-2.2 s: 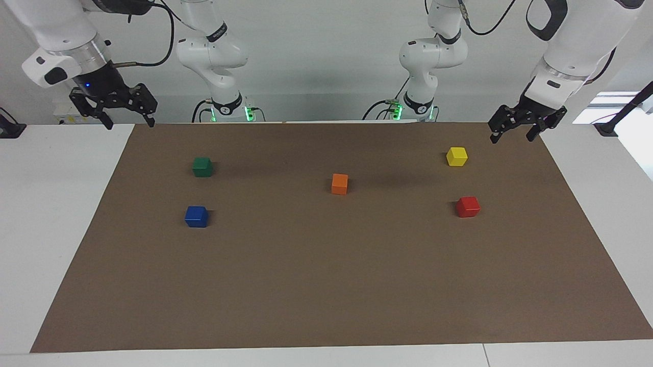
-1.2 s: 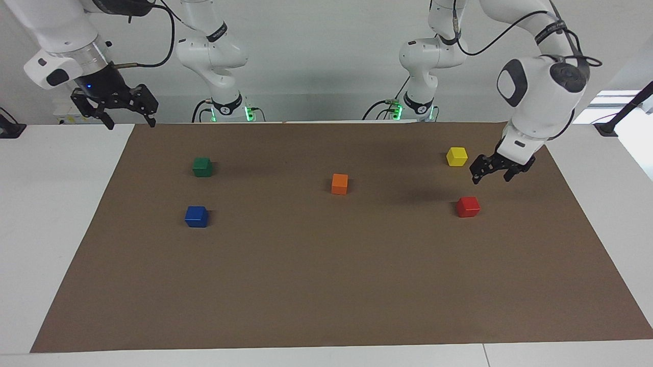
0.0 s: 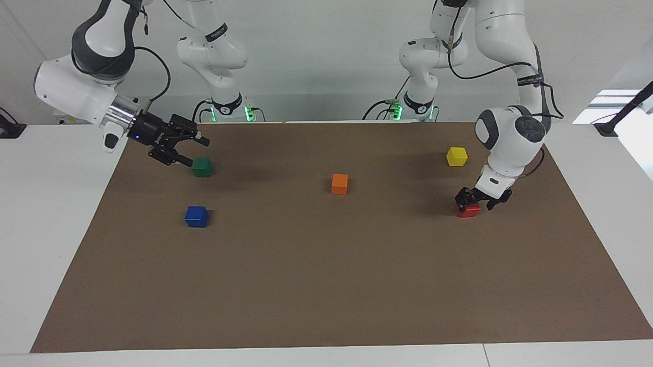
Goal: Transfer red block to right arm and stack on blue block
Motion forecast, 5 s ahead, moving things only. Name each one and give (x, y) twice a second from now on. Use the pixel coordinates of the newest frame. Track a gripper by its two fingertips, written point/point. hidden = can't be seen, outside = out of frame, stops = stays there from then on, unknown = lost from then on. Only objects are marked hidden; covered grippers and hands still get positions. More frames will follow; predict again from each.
red block: (468, 207) (469, 206) (475, 198) (444, 161) (397, 124) (355, 114) (337, 120) (330, 119) (328, 118) (330, 120) (333, 125)
robot's left gripper: (462, 211)/(488, 209) (458, 213)/(483, 211) (467, 205)/(481, 201) (453, 173)/(462, 164) (394, 137)/(396, 123) (359, 128)/(355, 112) (339, 134)/(334, 119) (332, 134)/(327, 120) (329, 132)/(325, 118) (332, 134)/(326, 117) (379, 142)/(367, 118)
robot's right gripper: (194, 163)/(209, 144) (230, 152)/(231, 126) (261, 133)/(248, 108) (283, 120)/(260, 99) (307, 116)/(281, 101) (322, 127)/(298, 113) (331, 135)/(310, 122) (342, 130)/(320, 117) (344, 125)/(331, 117) (345, 127)/(332, 118) (348, 133)/(337, 124)

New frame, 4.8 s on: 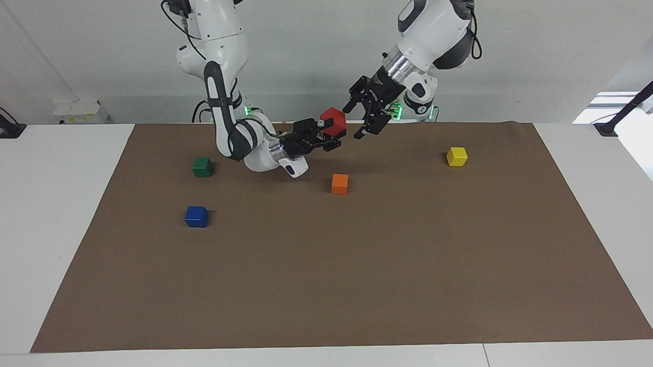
red block: (333, 122) (333, 128) (315, 133) (274, 152) (229, 166) (195, 182) (188, 202) (189, 209) stops
robot's left gripper: (355, 137)/(344, 113) (419, 149)/(411, 127) (473, 155)/(474, 137) (489, 146)/(507, 133) (505, 153)/(532, 143) (501, 151)/(531, 143) (488, 147)/(518, 141) (491, 150)/(522, 145) (489, 151)/(522, 148) (483, 151)/(516, 149) (481, 151)/(515, 149)
robot's right gripper: (346, 130)/(334, 121) (351, 139)/(343, 128) (325, 148)/(327, 137) (273, 168)/(284, 161) (226, 177)/(242, 174) (187, 190)/(205, 190) (180, 211)/(198, 212) (181, 219)/(198, 220) stops

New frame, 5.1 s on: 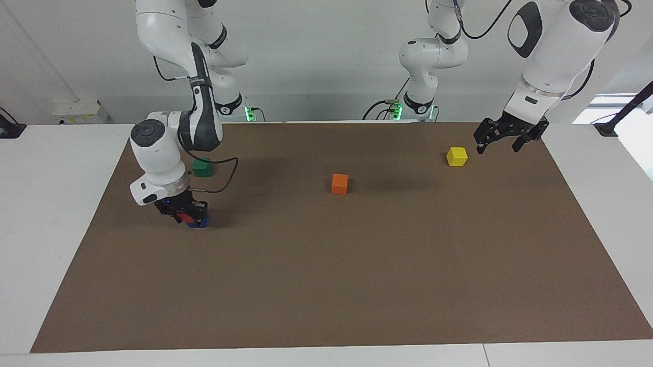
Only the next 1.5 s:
robot's right gripper: (180, 222)/(197, 224) (175, 219)/(203, 223) (163, 216)/(194, 219) (130, 171)/(168, 172)

